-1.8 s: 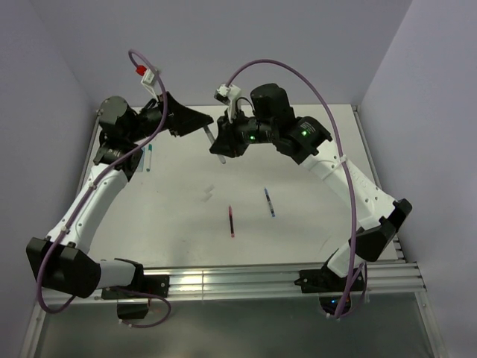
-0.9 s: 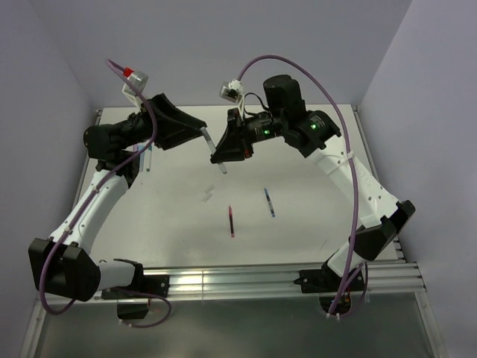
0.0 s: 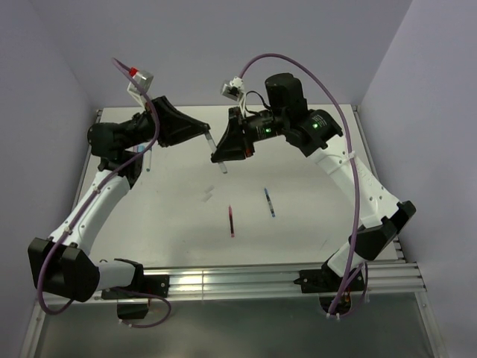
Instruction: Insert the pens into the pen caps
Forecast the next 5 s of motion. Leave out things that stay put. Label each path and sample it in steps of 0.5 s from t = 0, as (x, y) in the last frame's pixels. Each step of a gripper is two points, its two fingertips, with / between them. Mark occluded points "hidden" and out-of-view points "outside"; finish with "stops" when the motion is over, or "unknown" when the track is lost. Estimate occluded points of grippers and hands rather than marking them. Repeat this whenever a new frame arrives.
white marker with grey cap: (215, 149) (218, 137) (219, 141) (221, 142) hidden (218, 140) hidden hidden (216, 132) (217, 140) (216, 146)
robot's left gripper: (208, 126)/(208, 126) (210, 114)/(210, 114) (210, 121)/(211, 121) (213, 124)/(213, 124) (213, 124)/(213, 124) (209, 122)/(209, 122) (209, 116)/(210, 116) (208, 119)/(215, 116) (205, 110)/(213, 109) (205, 112)/(205, 117) (203, 121)/(196, 133)
robot's right gripper: (211, 159)/(211, 157) (213, 144)/(215, 142) (215, 148)/(217, 146) (222, 148)/(224, 145) (224, 145)/(226, 143) (219, 144)/(221, 142) (217, 141)/(220, 138) (211, 139)/(213, 137) (213, 139)/(215, 137) (213, 149)/(213, 147) (213, 156)/(213, 154)

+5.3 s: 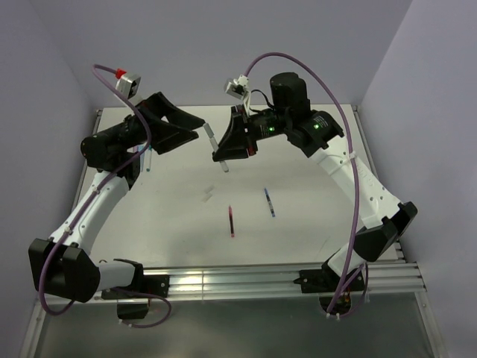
white marker with grey cap: (216, 148) (215, 146) (213, 147) (212, 150) (213, 156) (214, 163) (215, 166) (215, 165) (216, 163) stops
robot's left gripper: (204, 120)/(197, 131) (205, 119)/(200, 126) (208, 121)/(206, 124) (207, 125)/(207, 125) (206, 135)/(205, 135) (207, 138)/(207, 138) (209, 140)/(208, 140) (209, 139)/(208, 139) (208, 136)/(207, 137) (211, 136)/(210, 136) (212, 135)/(212, 136)
robot's right gripper: (213, 157)/(213, 155) (210, 156)/(210, 154) (208, 158)/(209, 155) (208, 162)/(208, 160) (211, 174)/(211, 172) (212, 175)/(211, 173) (212, 176)/(211, 174) (212, 175)/(212, 173) (214, 172)/(212, 171) stops

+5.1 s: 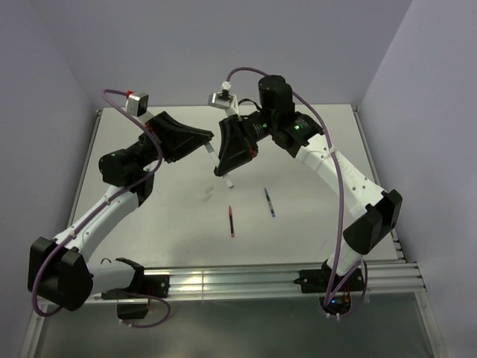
white marker with grey cap: (218, 163) (218, 165) (218, 168) (221, 169) (223, 170) (222, 166) (220, 161) (217, 151) (217, 135) (214, 134) (213, 133)
robot's left gripper: (212, 136)/(212, 136) (219, 137)/(219, 138) (218, 140)/(218, 140) (218, 141)/(218, 141) (217, 144)/(216, 144) (217, 145)/(217, 145) (222, 147)/(221, 149) (218, 141)/(214, 150) (212, 142)/(211, 147) (209, 134)/(208, 139) (209, 130)/(208, 133)
robot's right gripper: (215, 171)/(214, 171) (213, 173)/(212, 173) (214, 175)/(214, 174) (217, 174)/(216, 174) (218, 175)/(218, 174) (219, 175)/(218, 174) (215, 166)/(215, 165) (211, 160)/(212, 158) (210, 140)/(211, 138) (209, 140)/(209, 139) (206, 142)/(207, 140)

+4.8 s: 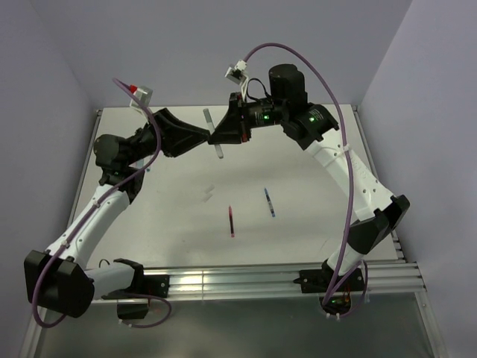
white marker with grey cap: (213, 133) (212, 134) (209, 138) (209, 139) (195, 126) (165, 136) (155, 151) (153, 153) stops
robot's left gripper: (209, 131)/(208, 134) (208, 128)/(207, 130) (207, 128)/(207, 129) (208, 129)/(207, 130) (194, 119)/(195, 119) (160, 133)/(163, 133) (153, 146)/(155, 146) (150, 148)/(153, 148) stops
robot's right gripper: (207, 141)/(208, 140) (205, 143)/(205, 142) (203, 146)/(203, 145) (203, 147)/(204, 145) (215, 152)/(223, 140) (232, 150)/(246, 139) (234, 154)/(248, 143) stops

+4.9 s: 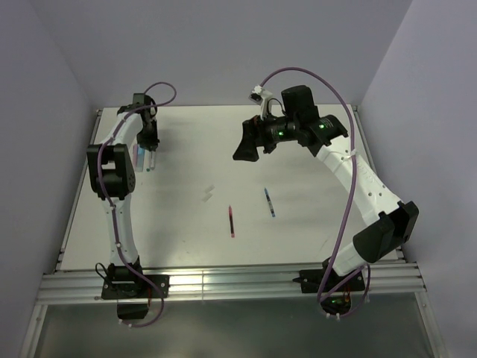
blue pen: (269, 202) (269, 202) (269, 202) (269, 202) (269, 202) (264, 196) (242, 171) (220, 146) (215, 156) stops
robot's left gripper: (150, 151)/(154, 150) (151, 145)/(158, 144) (127, 85)/(138, 84) (133, 116)/(151, 114) (135, 111)/(153, 109) (141, 114)/(158, 112) (177, 128)/(183, 128) (199, 131)/(199, 135) (212, 138)/(212, 141) (215, 142)/(215, 142) (214, 142)/(214, 143)
robot's right gripper: (234, 157)/(248, 146) (234, 157)/(248, 146) (256, 169)/(269, 163) (266, 184)/(277, 180) (268, 202)/(278, 199) (268, 205)/(268, 205) (236, 144)/(236, 144) (220, 151)/(220, 151) (216, 159)/(216, 159) (212, 165)/(218, 157) (212, 165)/(212, 165)

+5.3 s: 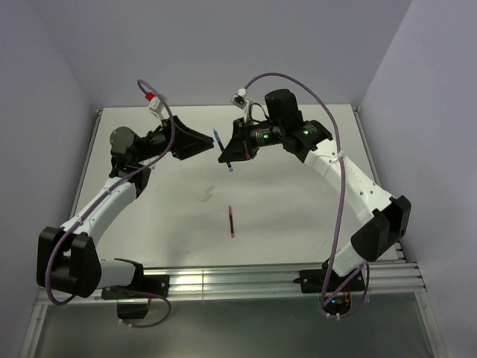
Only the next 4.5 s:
blue pen: (223, 150) (252, 148) (265, 146) (267, 145) (268, 145) (268, 145) (266, 141) (266, 132) (268, 131) (261, 139)
small clear pen cap: (209, 189) (209, 189) (209, 189) (209, 189) (209, 189) (210, 188) (205, 158) (198, 116) (205, 145) (209, 170)
robot's left gripper: (212, 138)/(212, 143) (204, 128)/(213, 132) (204, 169)/(214, 174) (206, 178)/(214, 182) (208, 185)/(214, 189) (208, 188)/(211, 190) (221, 166)/(222, 167) (202, 113)/(201, 113) (210, 152)/(208, 153) (213, 170)/(211, 171)
robot's right gripper: (219, 160)/(219, 160) (249, 157)/(250, 157) (262, 154)/(263, 154) (265, 153)/(266, 153) (265, 153)/(267, 153) (265, 153)/(266, 153) (263, 149)/(264, 149) (262, 140)/(263, 140) (265, 139)/(266, 139) (258, 147)/(259, 147)

